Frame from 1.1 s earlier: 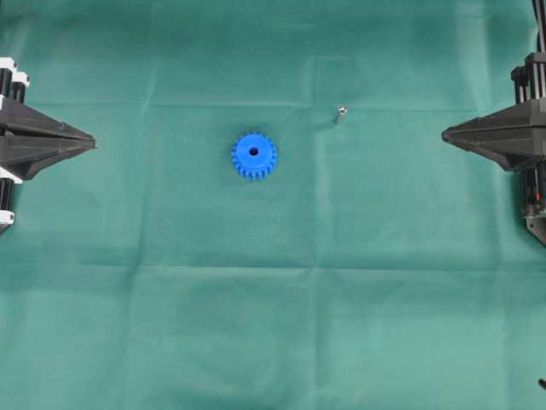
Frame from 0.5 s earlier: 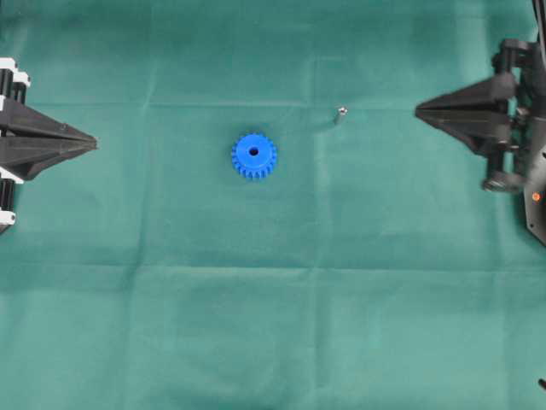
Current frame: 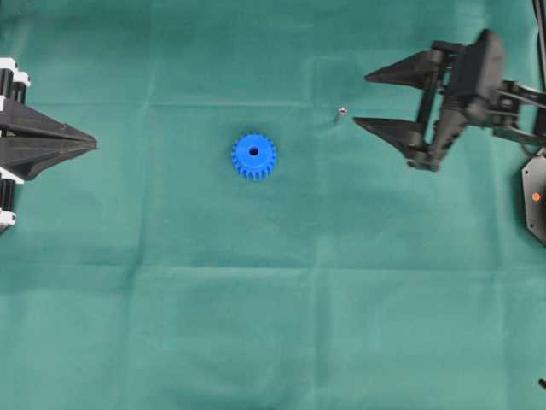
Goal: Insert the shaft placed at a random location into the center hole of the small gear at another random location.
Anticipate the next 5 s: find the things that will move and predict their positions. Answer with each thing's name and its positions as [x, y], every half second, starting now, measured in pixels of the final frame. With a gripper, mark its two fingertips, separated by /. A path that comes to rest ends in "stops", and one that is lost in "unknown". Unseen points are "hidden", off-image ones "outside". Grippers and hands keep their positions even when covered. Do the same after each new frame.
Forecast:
small metal shaft: [340, 115] [340, 115] [340, 114] [341, 110] [344, 100] [344, 97] [316, 110] [281, 127] [256, 140] [252, 142] [252, 144]
robot's right gripper: [349, 123]/[362, 73] [334, 123]/[348, 79] [331, 125]/[344, 84] [335, 108]/[337, 101] [339, 93]/[341, 86] [340, 91]/[342, 84] [311, 107]/[313, 99] [268, 125]/[270, 117] [245, 137]/[246, 130] [244, 142]/[245, 134] [243, 142]/[244, 134]

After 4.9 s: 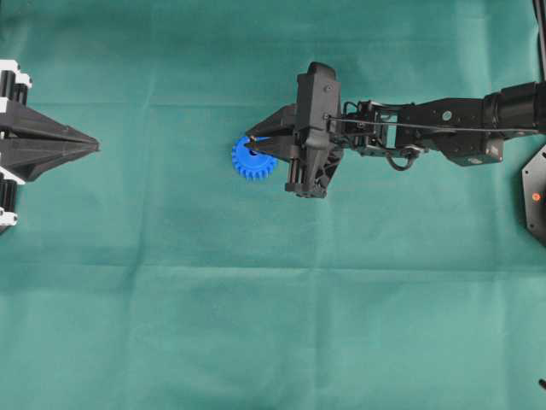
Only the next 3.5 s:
robot's right gripper: [243, 142]/[244, 134] [241, 139]/[242, 131] [242, 140]/[243, 132] [243, 145]/[244, 138] [245, 150]/[246, 142] [242, 158]/[246, 134] [239, 164]/[245, 120] [245, 154]/[252, 107]

